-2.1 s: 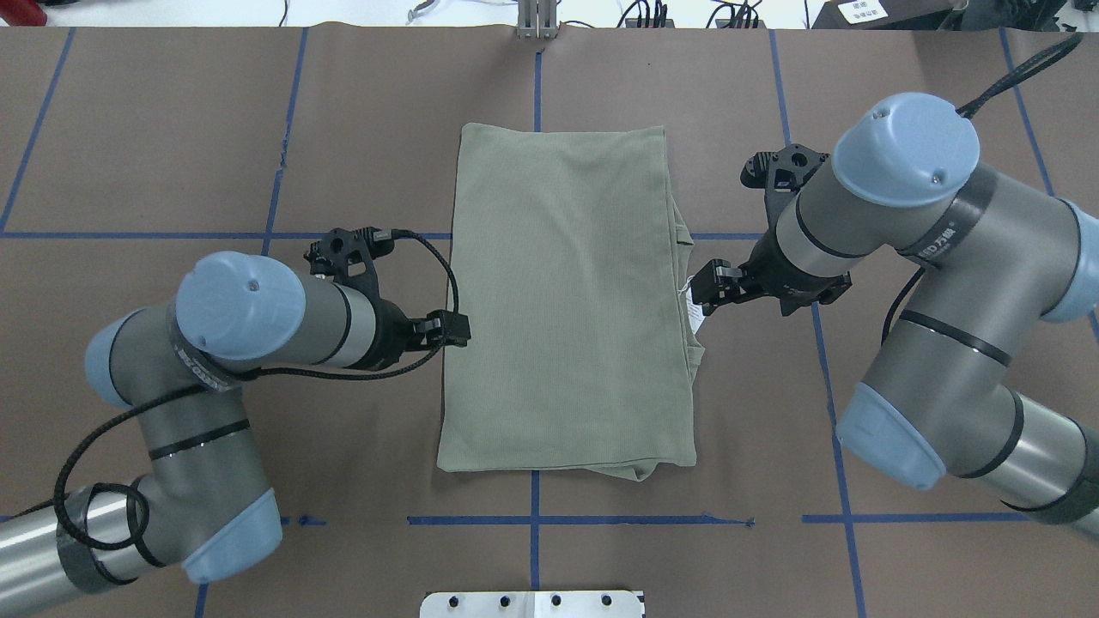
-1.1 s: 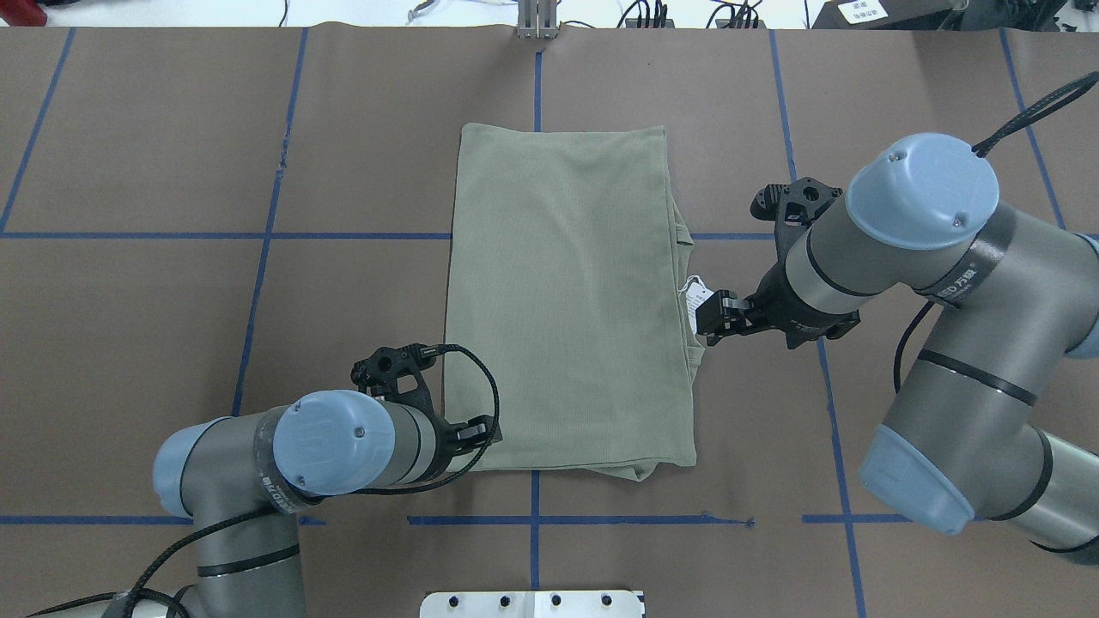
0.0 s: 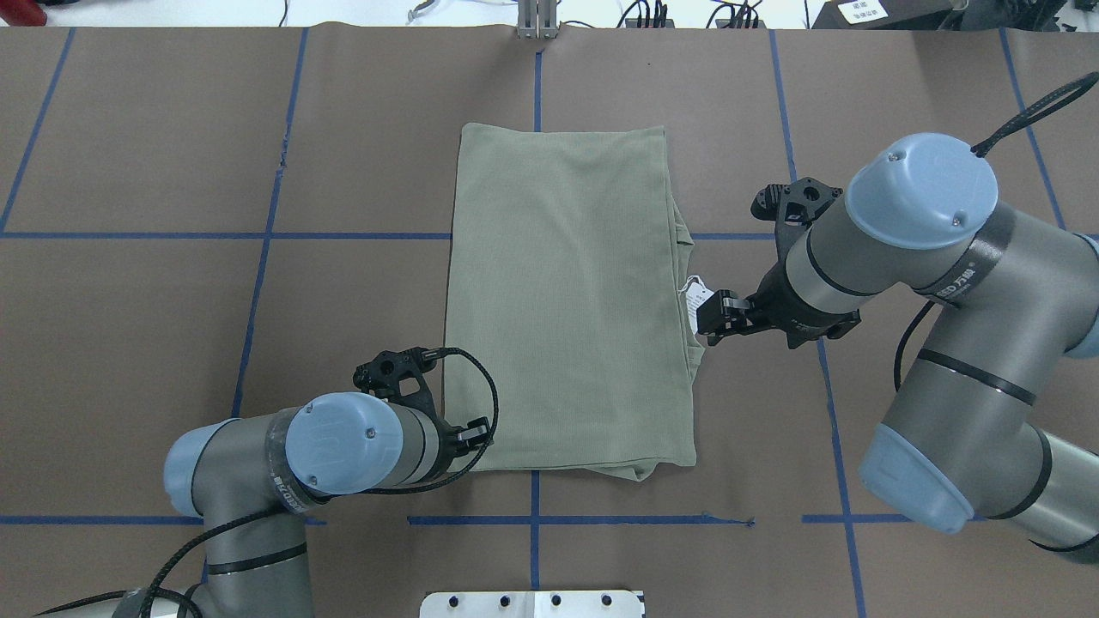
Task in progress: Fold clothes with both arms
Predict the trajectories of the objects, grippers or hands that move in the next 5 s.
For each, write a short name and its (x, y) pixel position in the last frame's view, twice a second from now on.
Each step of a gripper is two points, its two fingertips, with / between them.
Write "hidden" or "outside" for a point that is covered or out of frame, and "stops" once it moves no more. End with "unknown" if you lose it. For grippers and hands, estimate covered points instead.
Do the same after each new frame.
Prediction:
robot's left gripper: (437, 453)/(478, 440) (443, 453)/(476, 443) (462, 459)/(464, 459) (466, 462)/(468, 462) (476, 468)/(477, 468) stops
robot's right gripper: (712, 339)/(785, 341) (712, 339)/(785, 341) (713, 339)/(786, 341) (697, 356)/(770, 365) (655, 412)/(725, 435) (642, 443)/(706, 476) (635, 438)/(694, 476) (641, 440)/(698, 479) (641, 446)/(698, 484) (641, 449)/(695, 485) (658, 465)/(667, 471)

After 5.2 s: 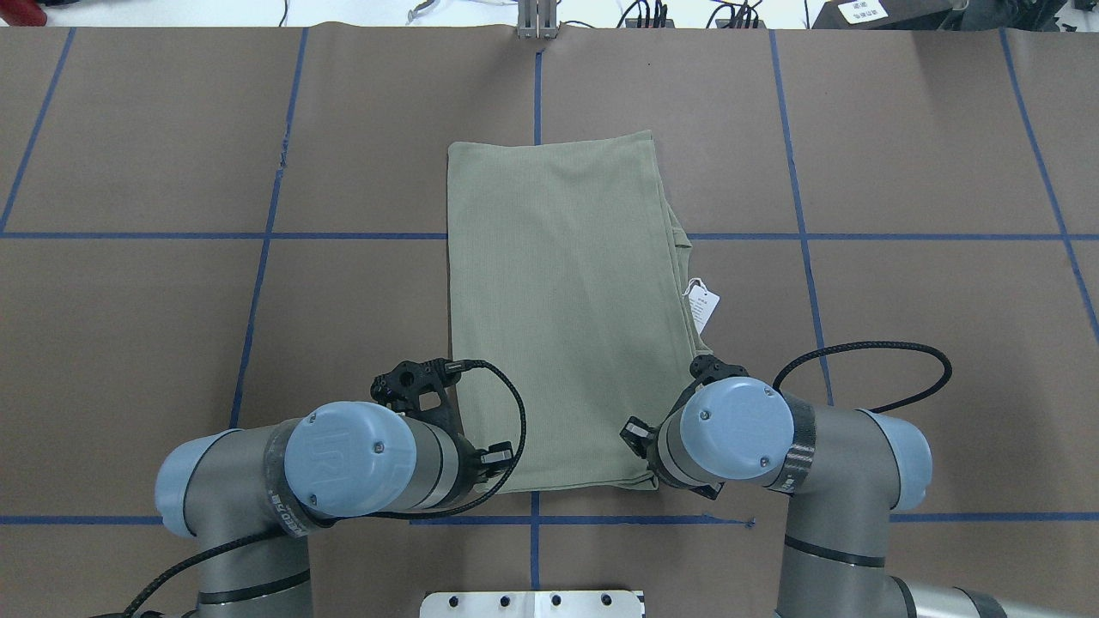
olive green shirt with tag: (570, 316) (567, 321) (560, 350) (558, 388) (556, 395) (560, 352) (562, 342) (561, 332) (560, 324) stops
robot's left gripper: (481, 471)/(483, 470) (478, 471)/(480, 471) (465, 506)/(467, 506) (453, 565)/(455, 565) (454, 518)/(456, 518) (465, 393)/(467, 393) (460, 314)/(462, 314) (464, 290)/(466, 290) (470, 269)/(471, 268) (437, 191)/(463, 184) (364, 130)/(425, 121)
robot's right gripper: (655, 464)/(658, 466) (643, 457)/(646, 459) (628, 502)/(631, 505) (622, 574)/(626, 576) (633, 505)/(637, 507) (640, 403)/(644, 405) (644, 326)/(647, 328) (643, 291)/(646, 294) (635, 271)/(638, 273) (627, 236)/(655, 259) (628, 188)/(679, 226)

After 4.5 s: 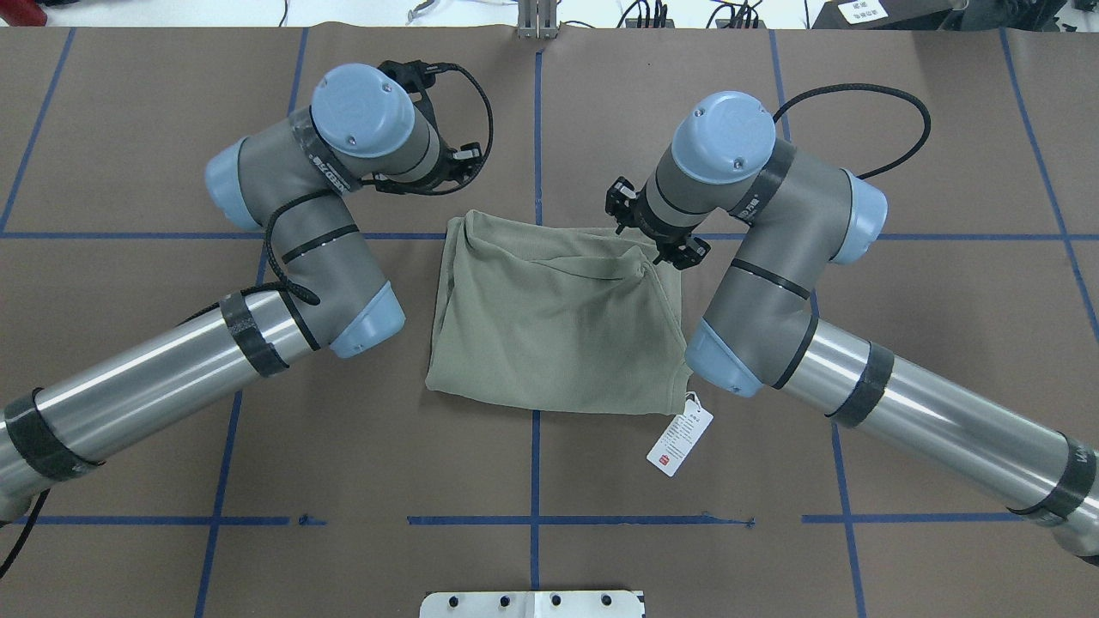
robot's left gripper: (430, 183)/(459, 176) (358, 127)/(420, 119) (196, 70)/(262, 78) outside/(43, 103) outside outside outside outside outside outside outside
robot's right gripper: (624, 232)/(656, 257) (632, 183)/(683, 220) (776, 123)/(836, 149) (1008, 150)/(1076, 151) outside outside outside outside outside stops

